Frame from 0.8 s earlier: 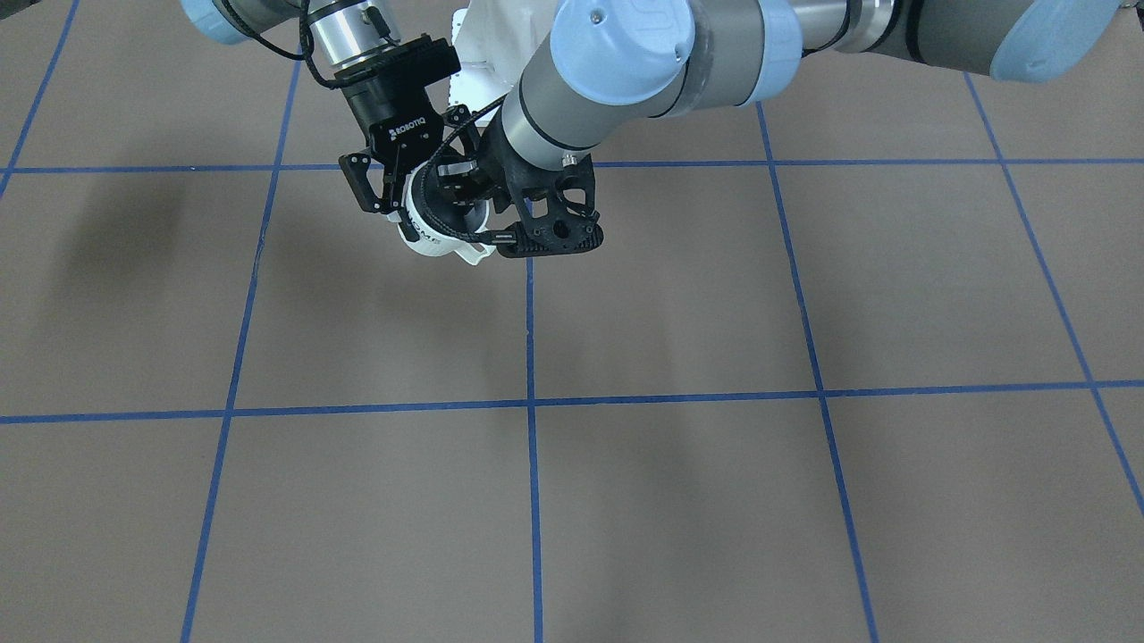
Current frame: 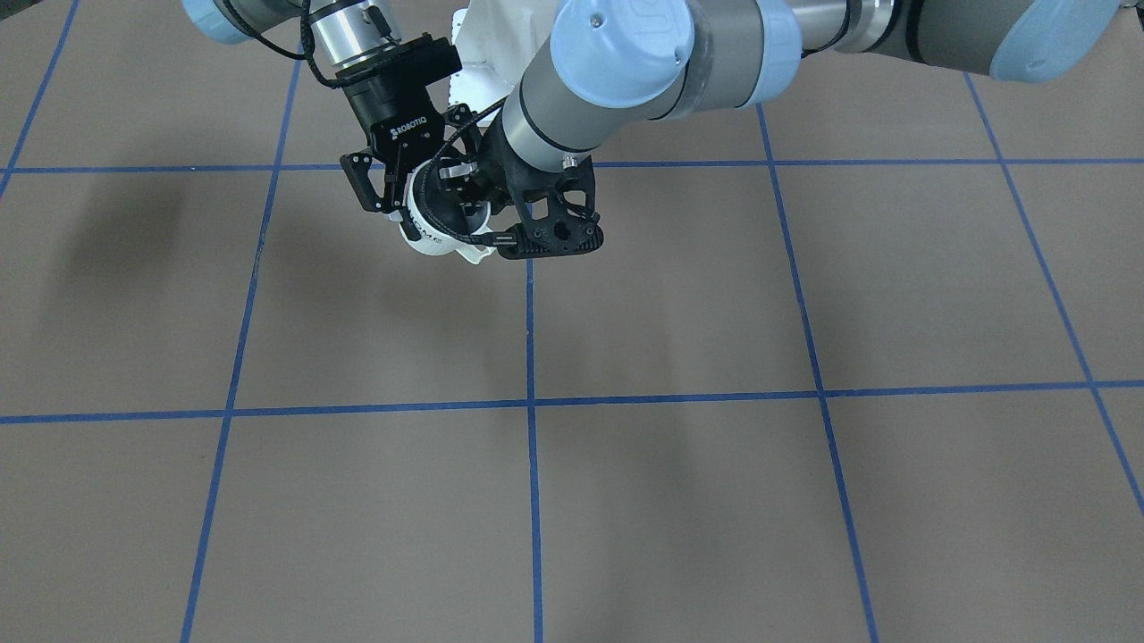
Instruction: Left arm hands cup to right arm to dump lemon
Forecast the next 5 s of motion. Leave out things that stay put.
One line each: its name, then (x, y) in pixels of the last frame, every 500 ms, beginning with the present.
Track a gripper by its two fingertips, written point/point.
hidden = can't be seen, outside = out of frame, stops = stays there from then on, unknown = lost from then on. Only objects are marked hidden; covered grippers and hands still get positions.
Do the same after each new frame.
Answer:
white mug: (443, 216) (444, 216) (446, 217) (447, 218) (448, 219) (453, 228) (461, 242) (501, 273) (562, 313) (634, 348) (816, 322)
robot's left gripper: (489, 207)/(467, 208) (486, 208)/(472, 209) (482, 208)/(478, 208) (482, 208)/(478, 208) (484, 211)/(480, 211) (490, 219)/(487, 219) (499, 233)/(495, 233) (517, 261)/(514, 261) (560, 302)/(556, 303) (680, 342)/(677, 343) (857, 328)/(854, 328)
robot's right gripper: (477, 208)/(420, 240) (478, 208)/(420, 239) (480, 207)/(421, 239) (482, 202)/(417, 238) (482, 202)/(417, 238) (483, 201)/(417, 238) (483, 200)/(418, 237) (483, 200)/(418, 237) (466, 212)/(399, 249) (313, 274)/(225, 310) (102, 309)/outside

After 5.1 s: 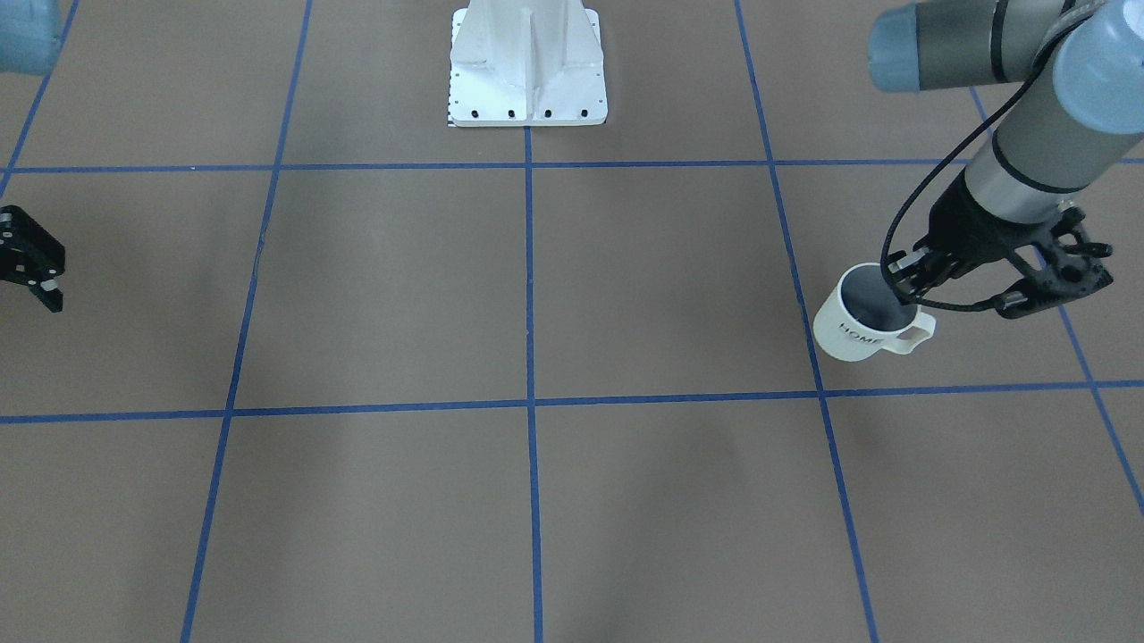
white mug: (869, 314) (914, 299) (955, 284) (941, 281) stops
robot's left gripper: (901, 299)/(898, 300) (979, 240)/(976, 241) (988, 271)/(985, 271) (976, 264)/(960, 266) (1051, 257)/(994, 263) outside/(1138, 270) outside outside outside outside outside
robot's right gripper: (54, 306)/outside outside outside outside outside outside outside outside outside outside outside

